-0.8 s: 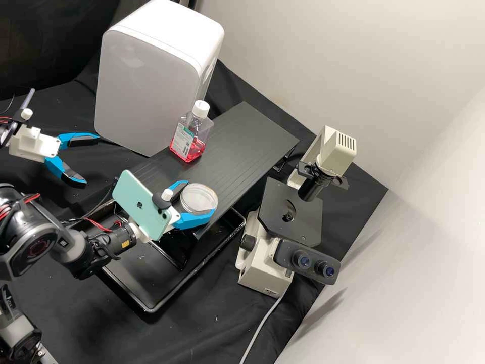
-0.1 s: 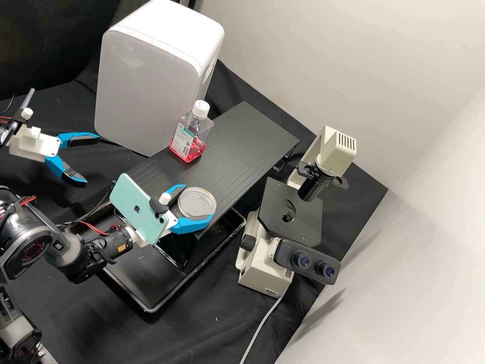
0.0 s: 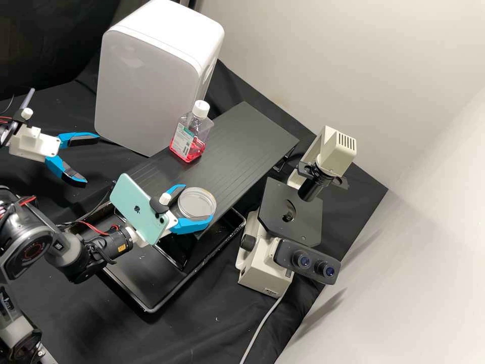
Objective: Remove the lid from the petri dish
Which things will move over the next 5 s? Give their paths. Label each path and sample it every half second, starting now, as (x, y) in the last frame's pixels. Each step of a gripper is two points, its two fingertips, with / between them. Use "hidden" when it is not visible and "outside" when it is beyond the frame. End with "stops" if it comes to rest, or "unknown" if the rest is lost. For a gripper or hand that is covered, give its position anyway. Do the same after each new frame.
clear petri dish lid: (197, 203) (197, 203) (197, 203) (197, 203) (197, 203) (198, 204) (200, 205) (201, 205) (199, 199) (197, 193) (194, 189)
robot's left gripper: (79, 179)/(94, 138) (79, 179)/(94, 138) (79, 180)/(94, 139) (79, 180)/(94, 139) (80, 179)/(94, 138) (80, 179)/(94, 138) (80, 180)/(94, 138) (80, 180)/(94, 138) (80, 180)/(94, 138) (80, 180)/(94, 138) (86, 168)/(87, 119)
robot's right gripper: (212, 225)/(174, 183) (216, 229)/(178, 185) (218, 227)/(180, 182) (215, 228)/(178, 183) (213, 221)/(186, 189) (213, 221)/(186, 189) (212, 219)/(185, 187) (199, 194)/(167, 165) (192, 195)/(160, 170) (197, 202)/(153, 168) (193, 213)/(153, 171)

